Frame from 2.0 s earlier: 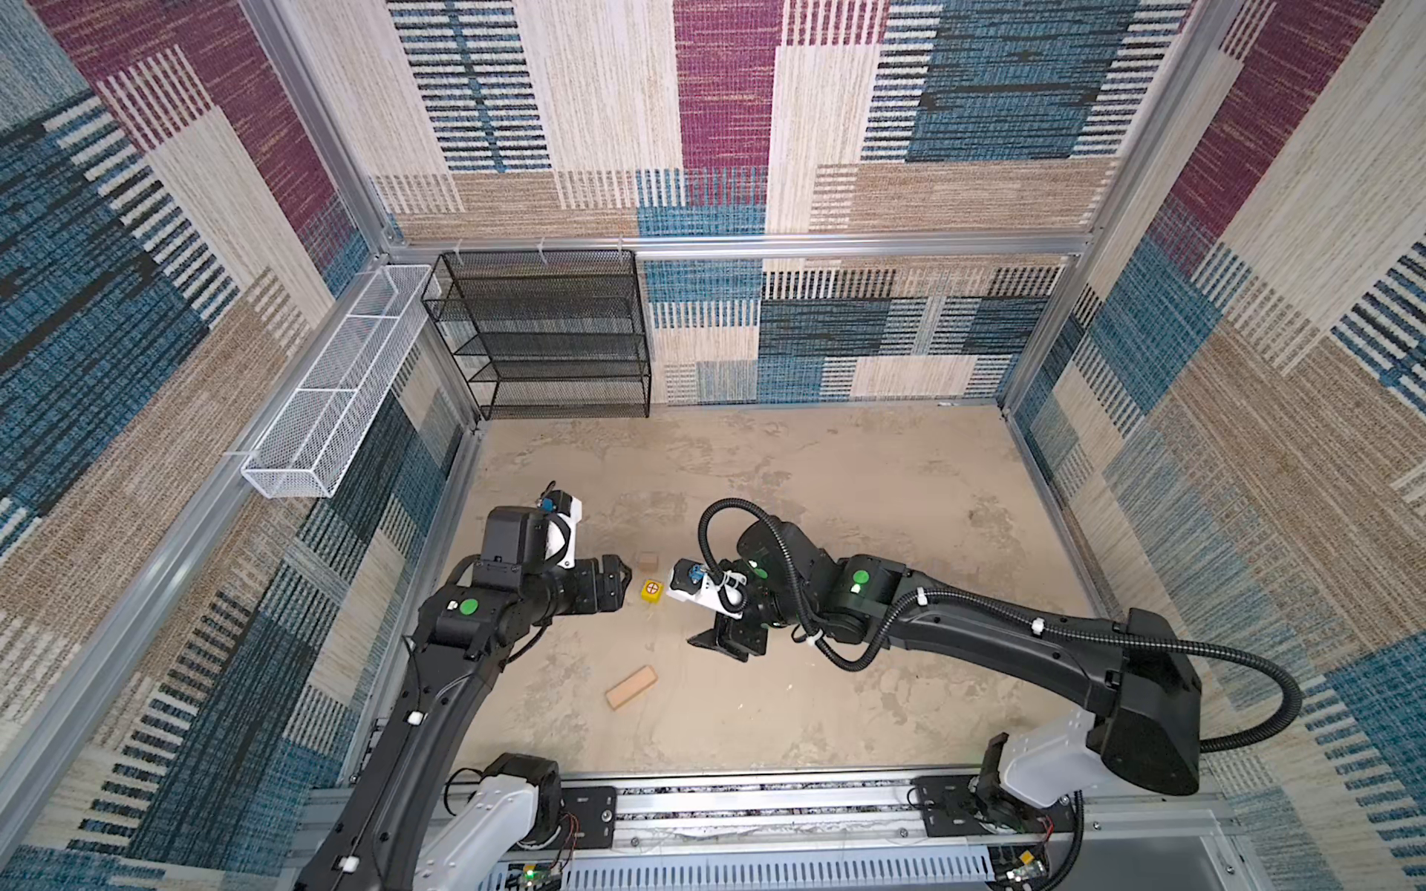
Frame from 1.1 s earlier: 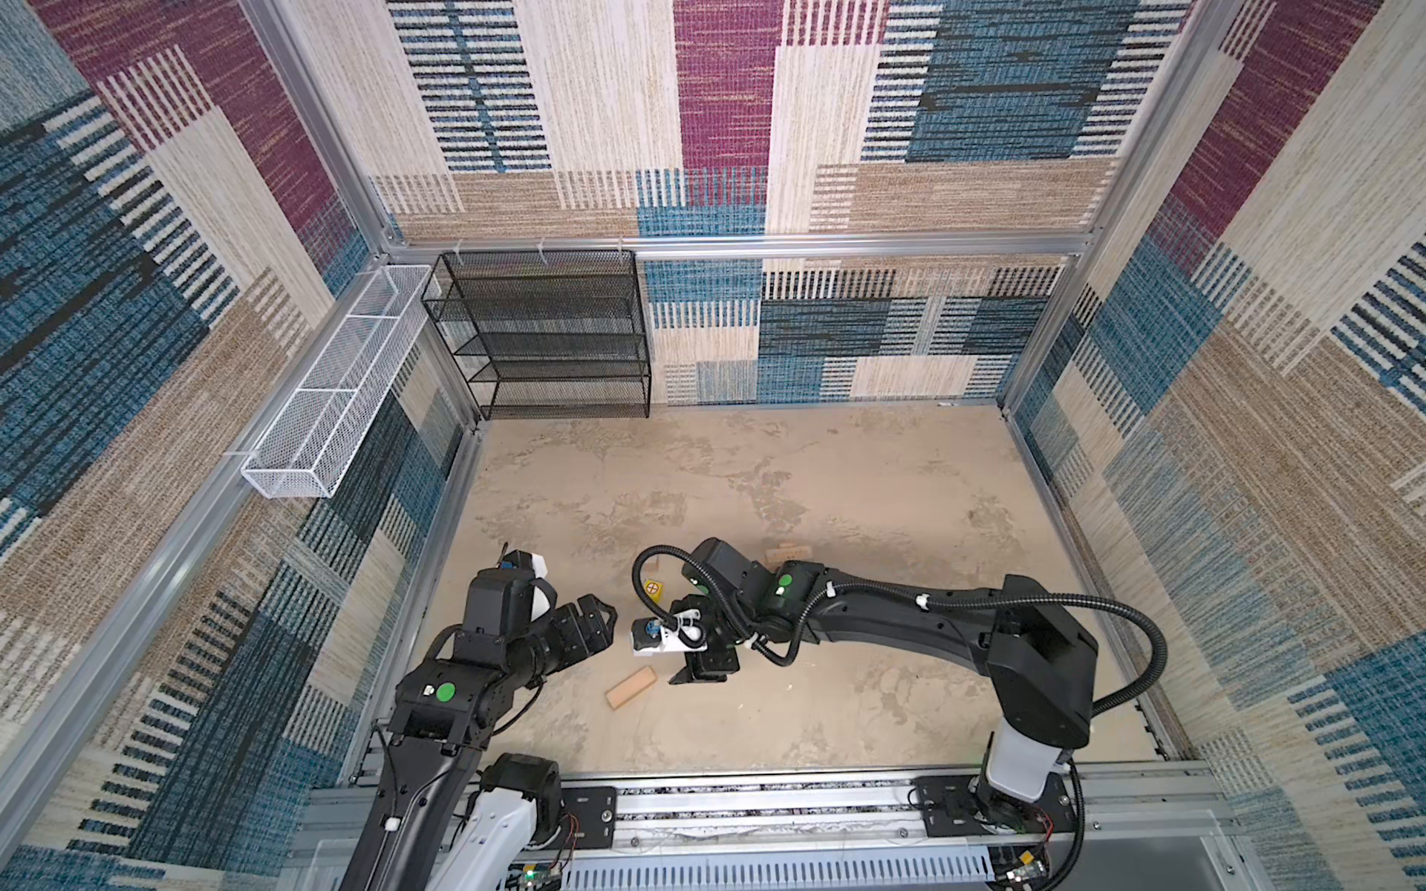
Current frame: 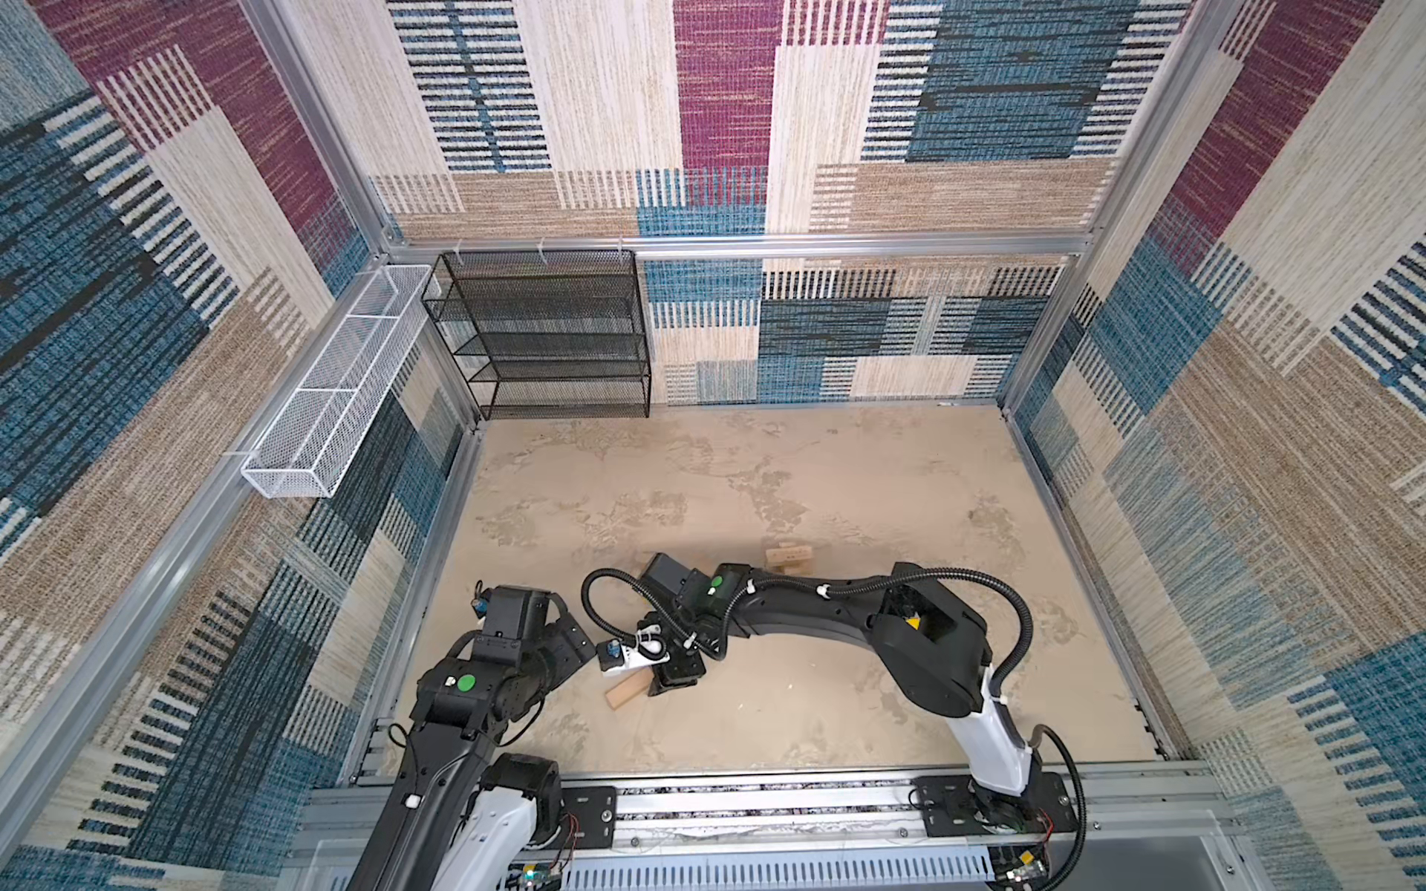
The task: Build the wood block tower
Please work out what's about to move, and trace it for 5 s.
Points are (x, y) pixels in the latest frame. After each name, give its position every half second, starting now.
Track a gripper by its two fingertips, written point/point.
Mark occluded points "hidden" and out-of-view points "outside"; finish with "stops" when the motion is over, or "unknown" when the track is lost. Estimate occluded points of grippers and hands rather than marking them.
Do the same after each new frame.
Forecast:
long plain wood block: (631, 686) (631, 686) (631, 686) (635, 684) (641, 681) (655, 667) (681, 637) (710, 607) (749, 584) (776, 568) (794, 552)
robot's left gripper: (536, 681)/(585, 639) (534, 679)/(582, 636) (523, 682)/(572, 636) (517, 681)/(567, 635) (514, 680)/(564, 635) (511, 677)/(561, 633) (511, 676)/(561, 634) (526, 668)/(576, 630) (535, 664)/(584, 628) (559, 650)/(608, 620) (648, 590)/(695, 589)
robot's right gripper: (650, 695)/(639, 658) (646, 699)/(635, 665) (648, 700)/(639, 671) (651, 696)/(646, 679) (659, 692)/(655, 679) (659, 677)/(657, 663) (689, 662)/(691, 647) (720, 623)/(724, 609) (757, 602)/(764, 589) (784, 595)/(793, 584) (791, 579)/(803, 572)

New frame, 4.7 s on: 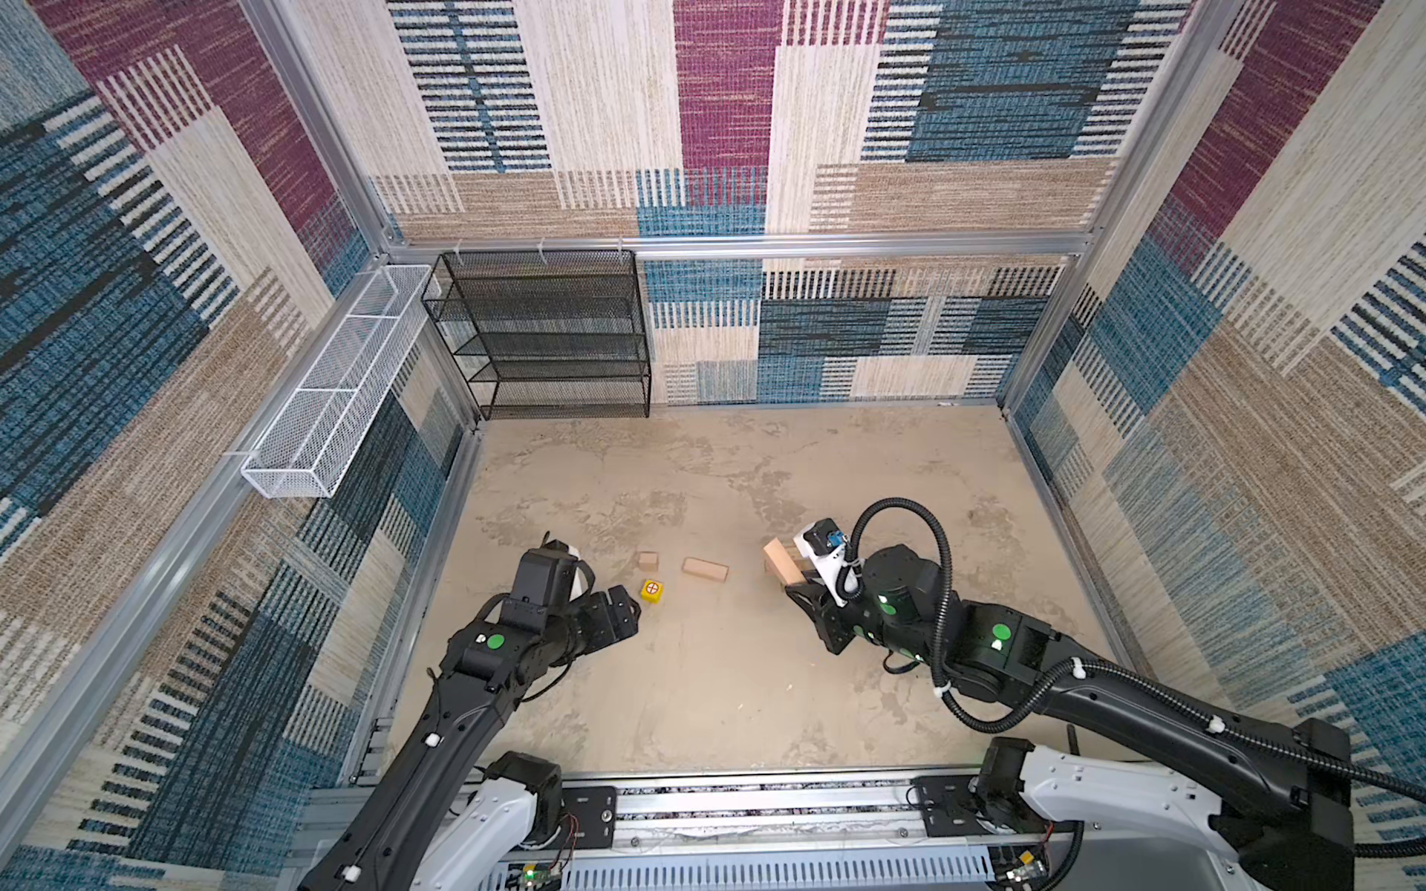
long plain wood block: (784, 564) (800, 545) (805, 535) (791, 548) hidden hidden hidden hidden hidden hidden hidden
robot's left gripper: (589, 630)/(639, 609) (671, 570)/(717, 578) (688, 553)/(732, 572) (680, 552)/(725, 571) stops
robot's right gripper: (787, 590)/(798, 580) (796, 567)/(809, 563) (802, 559)/(815, 557) (787, 567)/(799, 564) (781, 568)/(793, 565) (783, 569)/(795, 567) (782, 572)/(795, 570) (783, 575)/(796, 572) (780, 574)/(796, 571) (779, 575)/(798, 571) (766, 567)/(808, 561)

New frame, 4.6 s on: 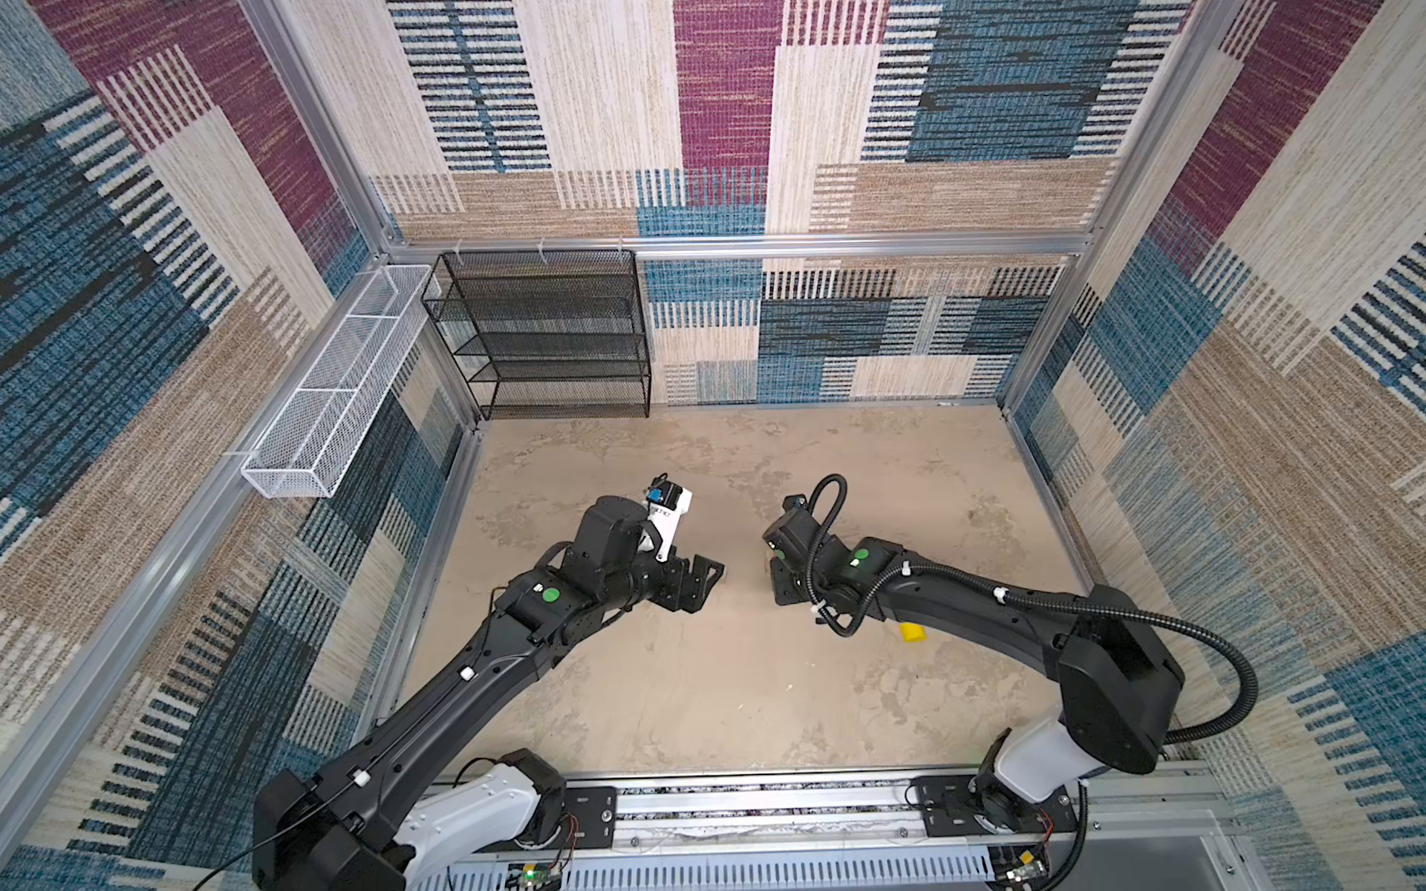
robot's left gripper: (676, 551)/(722, 570) (672, 550)/(719, 568) (648, 566)/(697, 584) (627, 582)/(677, 604) (603, 574)/(660, 593) (592, 570)/(646, 580) (596, 571)/(647, 577) (605, 575)/(654, 582) stops
robot's right gripper: (777, 575)/(801, 571) (765, 564)/(810, 557) (750, 545)/(788, 535) (708, 540)/(728, 524) (698, 543)/(719, 527) (693, 541)/(717, 523) (700, 547)/(727, 526) (698, 543)/(724, 524) (695, 558)/(719, 542) (696, 572)/(718, 557) (695, 576)/(714, 562)

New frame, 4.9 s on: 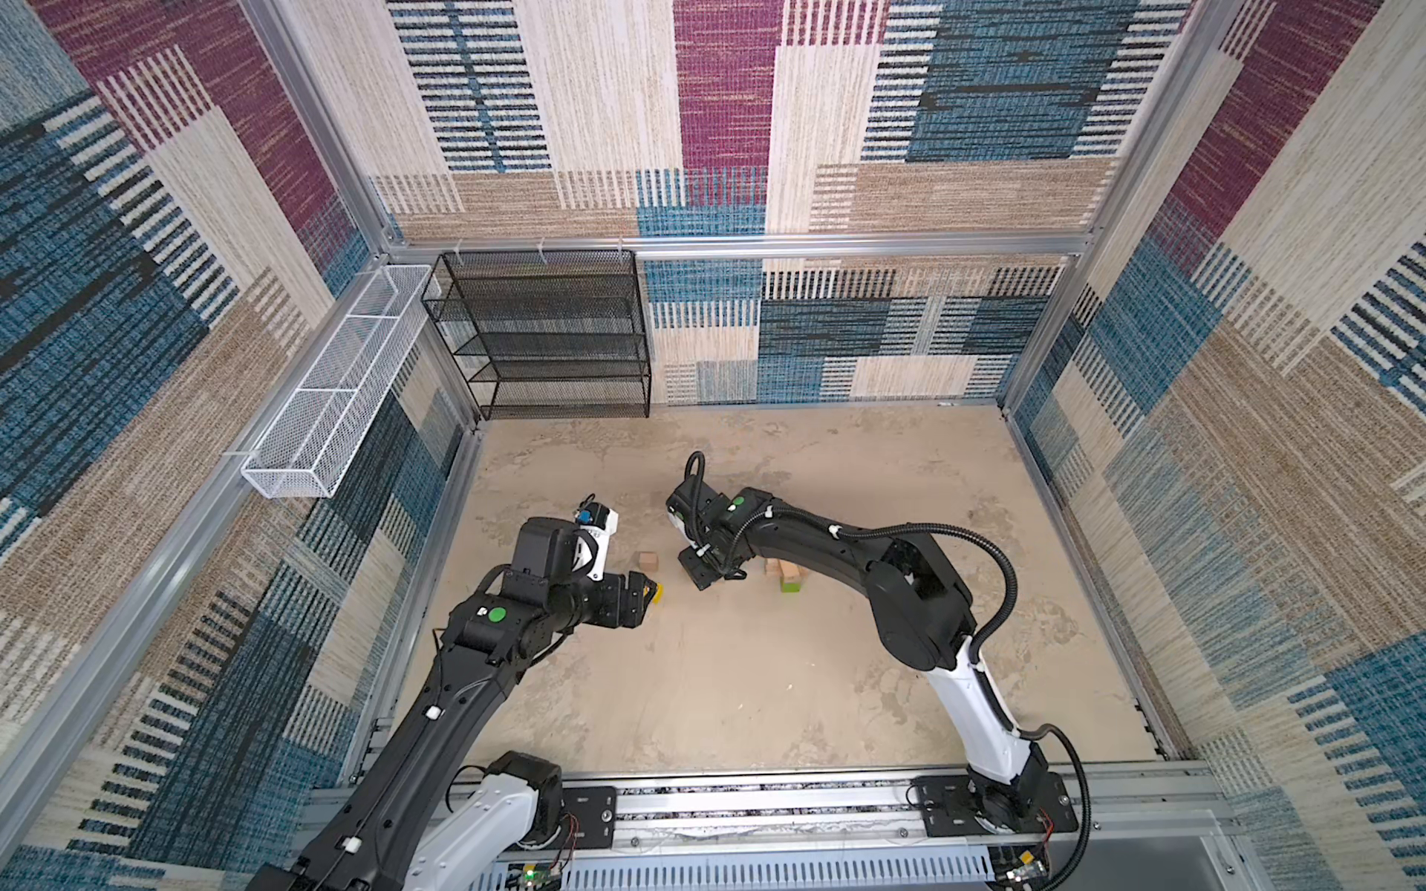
long plain wood block: hidden hidden hidden hidden hidden hidden hidden hidden (722, 499) (807, 517) (838, 539)
robot's left gripper: (603, 581)/(653, 588) (602, 582)/(653, 590) (602, 582)/(653, 589) (602, 582)/(653, 590) (602, 582)/(653, 590) (602, 584)/(653, 591) (603, 584)/(653, 591) (602, 583)/(652, 590) (618, 575)/(666, 584) (681, 571)/(728, 586) (729, 575)/(773, 589)
robot's right gripper: (693, 576)/(715, 561) (697, 575)/(713, 564) (699, 576)/(718, 562) (706, 580)/(716, 573) (705, 582)/(719, 572) (708, 581)/(718, 574) (706, 575)/(716, 568) (696, 545)/(708, 539) (716, 516)/(729, 511) (798, 532)/(811, 529) (832, 554)/(846, 552)

